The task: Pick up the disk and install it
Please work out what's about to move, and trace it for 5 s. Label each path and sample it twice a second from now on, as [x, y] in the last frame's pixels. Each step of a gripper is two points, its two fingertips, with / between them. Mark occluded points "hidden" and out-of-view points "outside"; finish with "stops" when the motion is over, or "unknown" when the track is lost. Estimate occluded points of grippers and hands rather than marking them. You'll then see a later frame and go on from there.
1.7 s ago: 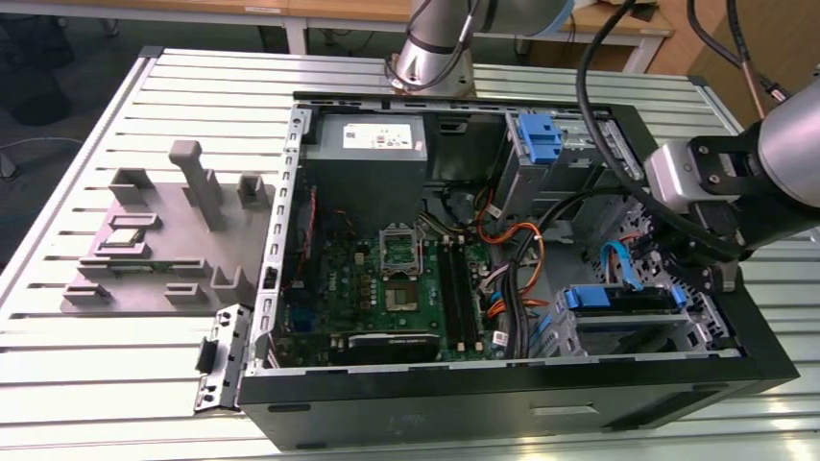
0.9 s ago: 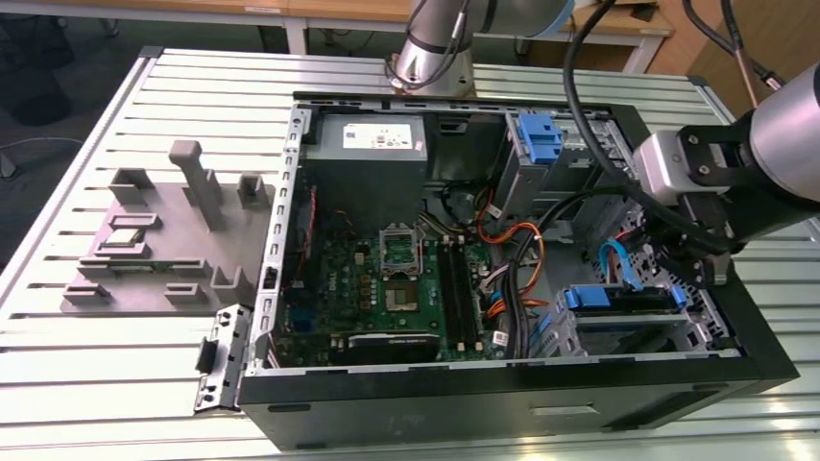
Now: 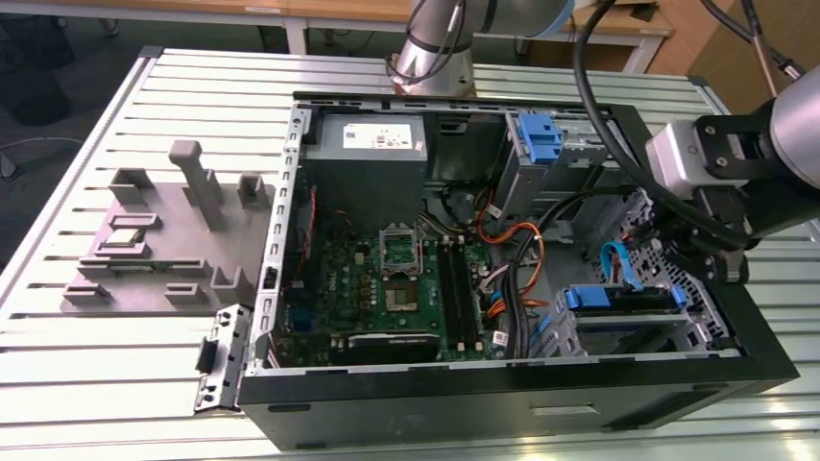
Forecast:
black power connector with orange wires: [639, 237] [648, 243] [657, 250] [665, 258] [670, 266] [675, 274] [675, 277] [674, 281] [674, 284] stops
gripper: [638, 236]/[639, 240] [643, 245]/[644, 248] [648, 255]/[649, 259] [654, 266]/[655, 270] [659, 276]/[660, 280] [664, 287]/[665, 291] [669, 297]/[670, 301] [670, 299]/[671, 304] [672, 304]/[674, 308] [676, 310]/[677, 315] [676, 310]/[677, 315]

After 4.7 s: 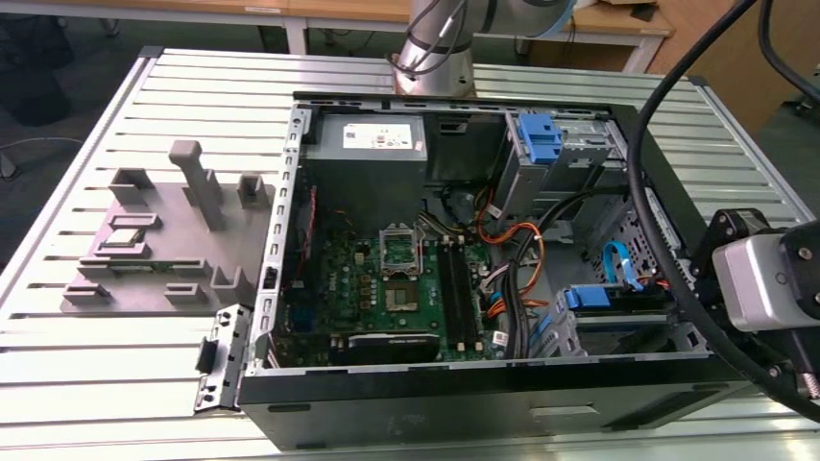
black power connector with orange wires: [671, 289] [672, 289] [675, 287] [680, 291] [686, 296] [690, 299] stops
gripper: [676, 310]/[677, 315] [676, 309]/[677, 315] [675, 305]/[679, 319] [683, 298]/[687, 313] [691, 298]/[694, 312] [700, 294]/[704, 308] [699, 288]/[703, 302] [701, 287]/[705, 301] [701, 287]/[705, 302] [699, 277]/[709, 313] [696, 278]/[705, 314]

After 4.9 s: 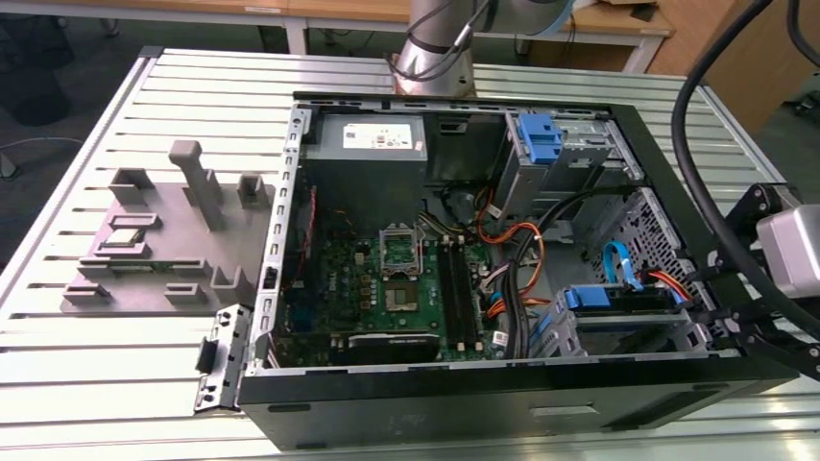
black power connector with orange wires: [694, 302] [694, 302] [694, 302] [693, 302] [692, 301] [683, 293] [680, 290] stops
gripper: [697, 278]/[706, 314] [691, 279]/[700, 314] [682, 280]/[691, 315] [678, 282]/[687, 317] [678, 282]/[687, 317] [679, 290]/[684, 308] [679, 290]/[684, 308] [680, 288]/[685, 307] stops

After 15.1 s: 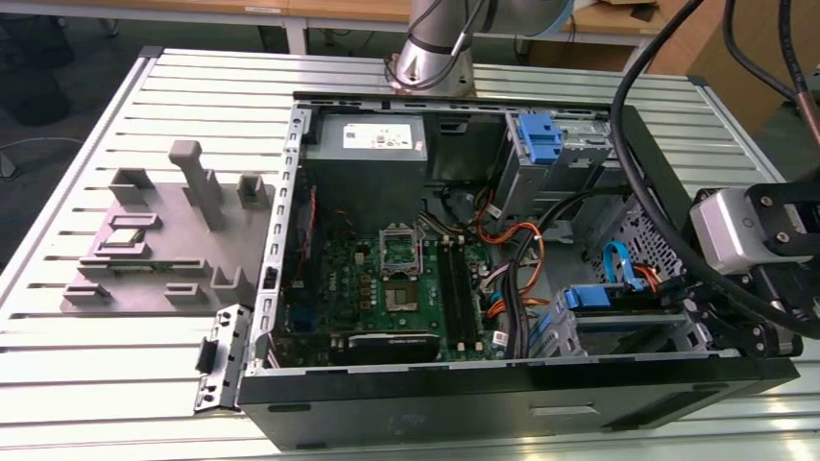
gripper: [667, 290]/[669, 297] [668, 289]/[670, 297] [667, 287]/[669, 294] [663, 281]/[665, 288] [658, 276]/[660, 283] [659, 281]/[661, 288] [656, 277]/[658, 284] [658, 285]/[661, 291] [658, 282]/[660, 289] [660, 275]/[662, 282] [663, 284]/[666, 290]

